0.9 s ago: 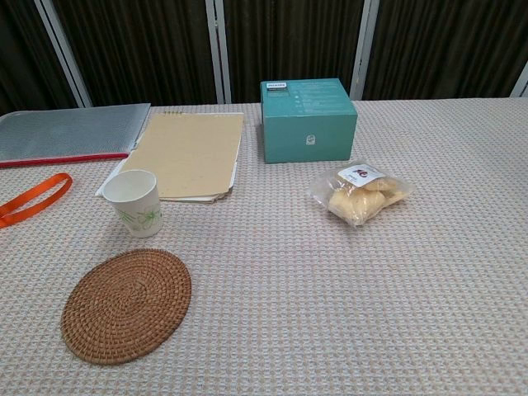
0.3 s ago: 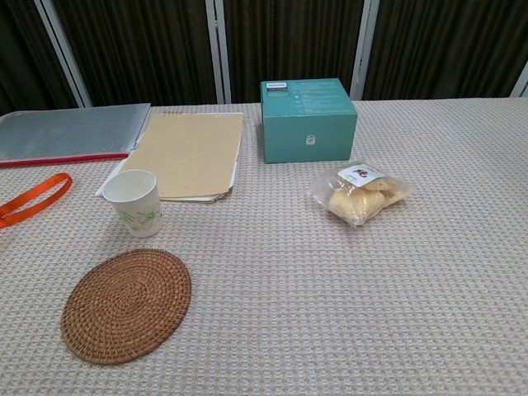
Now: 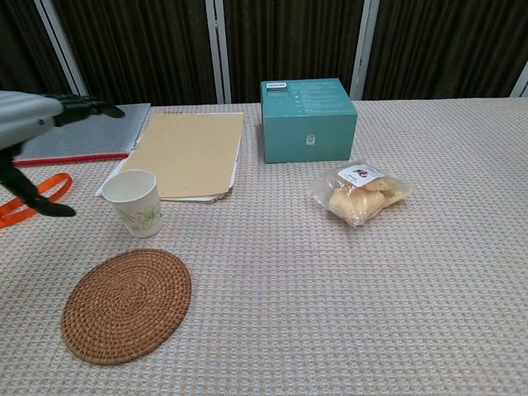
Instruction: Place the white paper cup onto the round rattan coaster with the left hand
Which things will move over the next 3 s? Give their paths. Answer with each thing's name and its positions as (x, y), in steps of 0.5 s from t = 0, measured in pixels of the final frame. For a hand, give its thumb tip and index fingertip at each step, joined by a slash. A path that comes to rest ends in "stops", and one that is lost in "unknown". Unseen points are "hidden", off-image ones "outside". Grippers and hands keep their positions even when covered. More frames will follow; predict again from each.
white paper cup with green print: (134, 203) (134, 203) (138, 197) (128, 191) (111, 244) (106, 271) (103, 275)
left robot hand: (74, 213)/(124, 115) (135, 230)/(172, 171) (144, 218)/(164, 181) (136, 210)/(158, 167) (115, 272)/(147, 227) (99, 306)/(163, 215) (26, 243)/(82, 123)

